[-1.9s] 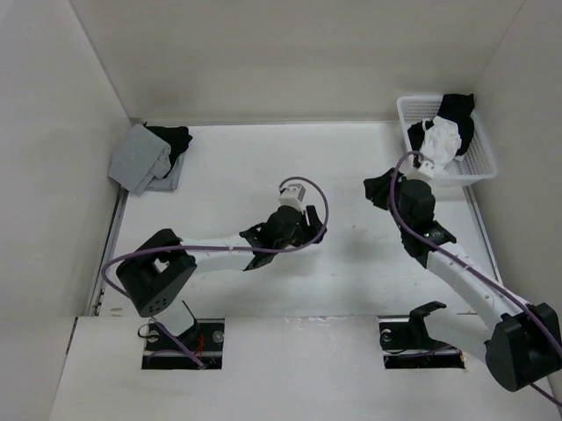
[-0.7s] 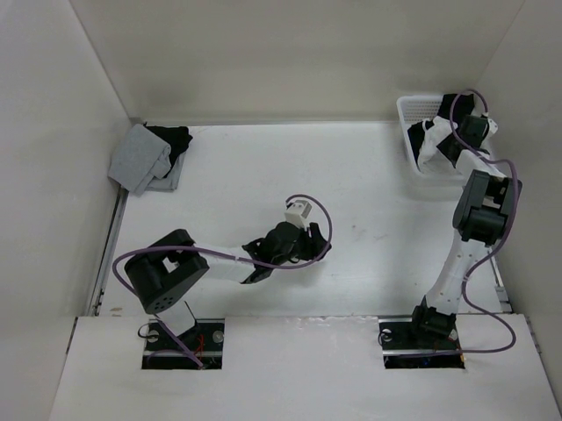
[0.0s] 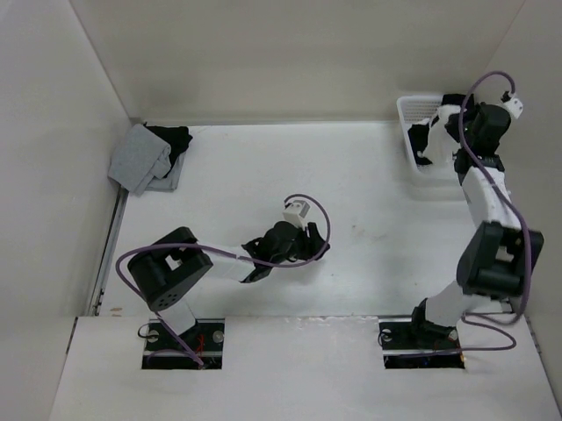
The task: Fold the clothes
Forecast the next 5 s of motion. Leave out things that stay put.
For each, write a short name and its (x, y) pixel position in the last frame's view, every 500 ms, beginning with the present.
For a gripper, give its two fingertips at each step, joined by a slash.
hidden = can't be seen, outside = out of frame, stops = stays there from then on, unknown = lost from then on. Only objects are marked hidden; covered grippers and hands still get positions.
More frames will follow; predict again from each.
white tank top: (442, 136) (370, 162) (309, 231) (305, 235) (304, 230) (264, 239) (292, 252) (297, 263) stops
robot's left gripper: (316, 242)/(328, 245) (268, 203)/(279, 201) (241, 224)/(252, 219) (271, 261)/(281, 262) (282, 265)/(285, 265) (269, 191)/(271, 192) (291, 171)/(294, 172) (337, 202)/(353, 202) (276, 217)/(287, 214) (248, 244)/(255, 241) (251, 256)/(258, 254)
robot's right gripper: (452, 114)/(452, 114) (381, 143)/(381, 143) (327, 198)/(332, 200) (330, 254)/(336, 256) (317, 266)/(317, 266) (328, 216)/(328, 216) (306, 254)/(317, 251) (343, 245)/(343, 245) (324, 254)/(325, 254) (284, 245)/(291, 243) (288, 252)/(290, 252)

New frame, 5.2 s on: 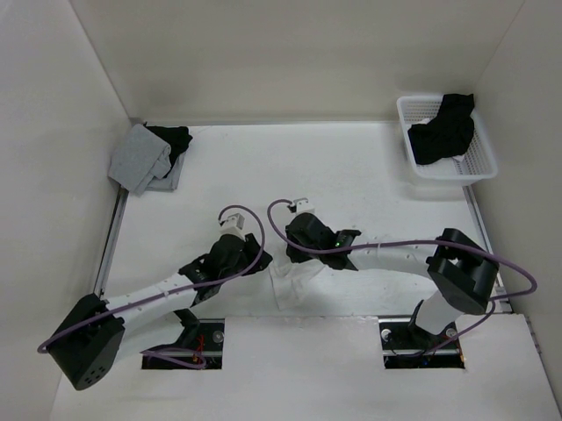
white tank top: (296, 266) (296, 266) (296, 266) (296, 266) (296, 265) (292, 221) (285, 212) (275, 243) (284, 195) stops
robot's left gripper: (262, 258)/(271, 257) (266, 259)/(272, 258) (267, 253)/(270, 253) (262, 257)/(264, 256) (261, 254)/(263, 254) (247, 195)/(250, 195) (140, 135)/(142, 135) (226, 171)/(229, 170) (231, 132)/(235, 129) (249, 199)/(252, 199) (235, 228)/(240, 227)
robot's right gripper: (288, 251)/(290, 250) (290, 253)/(292, 252) (288, 252)/(293, 250) (287, 253)/(291, 251) (291, 250)/(291, 250) (316, 204)/(316, 204) (413, 133)/(413, 133) (335, 167)/(335, 167) (327, 119)/(327, 119) (328, 171)/(328, 171) (333, 215)/(333, 215)

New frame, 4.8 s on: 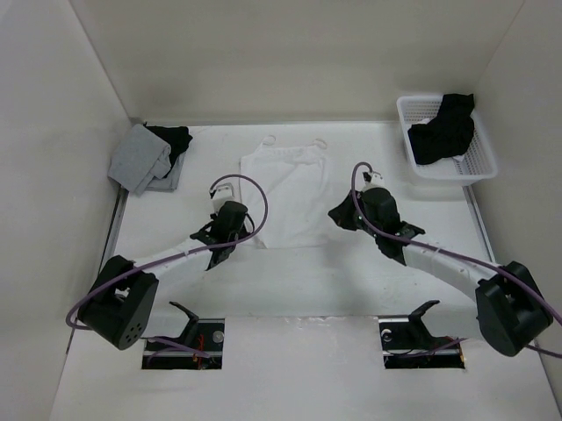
white tank top: (286, 196) (286, 196) (286, 195) (281, 199) (296, 190) (303, 180) (301, 183) (298, 200) (294, 216) (292, 236) (292, 235)
robot's left gripper: (238, 225)/(242, 225) (229, 238)/(237, 236) (239, 232)/(240, 231) (235, 211)/(236, 210) (223, 163)/(224, 163) (224, 192)/(225, 191) (205, 176)/(206, 176) (217, 231)/(218, 230) (217, 223)/(218, 222) (216, 229)/(217, 228) (216, 229)/(217, 228)
robot's right gripper: (329, 211)/(329, 211) (337, 226)/(339, 227) (340, 230)/(346, 233) (326, 199)/(327, 200) (350, 161)/(350, 161) (349, 195)/(349, 195) (366, 164)/(366, 164) (355, 181)/(355, 181) (349, 205)/(349, 205) (355, 209)/(359, 211) (328, 267)/(332, 268)

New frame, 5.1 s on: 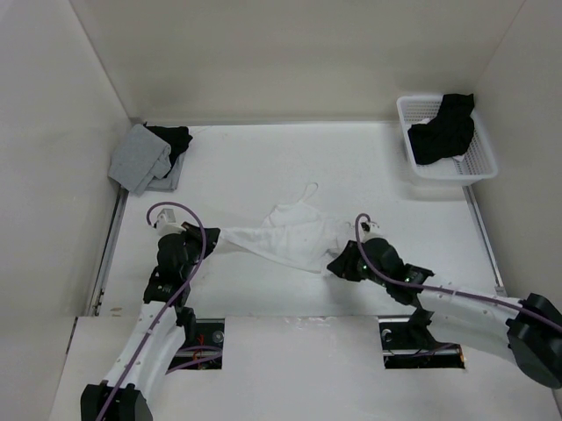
white tank top: (292, 235) (292, 235) (290, 233) (283, 227) (268, 219) (273, 221) (277, 223) (283, 238) (285, 247) (288, 227) (289, 219)
robot's left gripper: (216, 229)/(217, 228) (216, 229)/(217, 228) (216, 228)/(218, 227) (166, 168)/(167, 167) (181, 151)/(182, 151) (204, 122)/(205, 121) (210, 181)/(211, 180) (231, 250)/(232, 249) (226, 217)/(227, 216) (226, 177)/(227, 175) (222, 201)/(226, 196)
robot's right gripper: (328, 265)/(331, 265) (320, 267)/(326, 269) (322, 262)/(322, 262) (397, 180)/(397, 180) (366, 159)/(366, 159) (340, 107)/(340, 107) (338, 176)/(338, 176) (330, 278)/(330, 278) (341, 232)/(341, 232) (348, 182)/(348, 182) (346, 202)/(347, 202)

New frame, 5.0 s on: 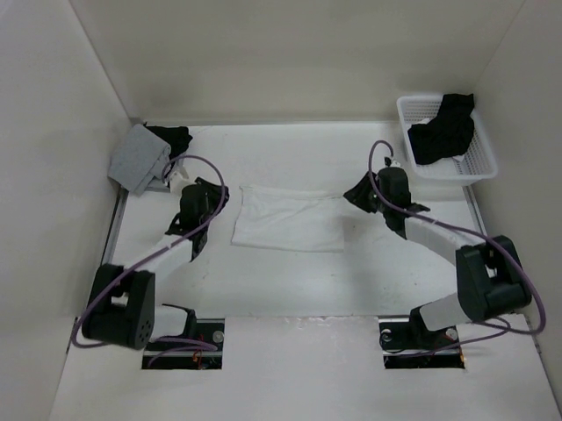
white tank top: (289, 219) (289, 219) (289, 219) (289, 219) (289, 219) (289, 219) (286, 238) (278, 256) (288, 239) (289, 215) (287, 223)
robot's left gripper: (222, 192)/(226, 187) (222, 241)/(229, 235) (229, 243)/(234, 239) (230, 244)/(233, 241) (232, 243)/(233, 241) (232, 242)/(233, 241) (222, 221)/(223, 220) (206, 212)/(207, 212) (230, 202)/(231, 200) (229, 189)/(230, 188) (226, 223)/(228, 222)
robot's right gripper: (345, 194)/(349, 196) (351, 238)/(351, 238) (347, 244)/(354, 248) (341, 243)/(348, 247) (341, 249)/(347, 252) (341, 248)/(341, 248) (345, 235)/(345, 235) (351, 238)/(351, 238) (348, 203)/(348, 203) (348, 201)/(348, 201) (343, 231)/(343, 231)

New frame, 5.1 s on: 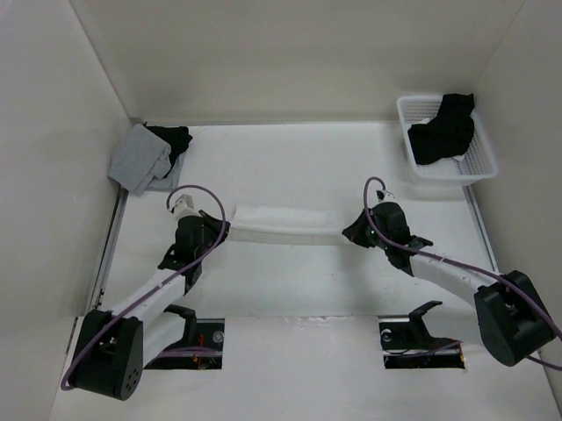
white tank top: (287, 225) (289, 229) (289, 229) (289, 229) (291, 229) (308, 231) (303, 229) stops
robot's left gripper: (226, 223)/(228, 222) (225, 231)/(229, 229) (248, 225)/(252, 223) (233, 225)/(236, 222) (239, 218)/(243, 216) (255, 224)/(259, 222) (257, 218)/(261, 216) (246, 219)/(250, 217) (279, 230)/(283, 229) (275, 232)/(279, 230) (271, 233)/(274, 232)
robot's right gripper: (343, 231)/(343, 231) (344, 241)/(347, 242) (327, 234)/(327, 234) (339, 233)/(344, 236) (339, 234)/(339, 234) (360, 219)/(360, 219) (308, 211)/(308, 211) (277, 221)/(284, 220) (293, 220)/(293, 220) (285, 212)/(285, 212) (283, 201)/(283, 201)

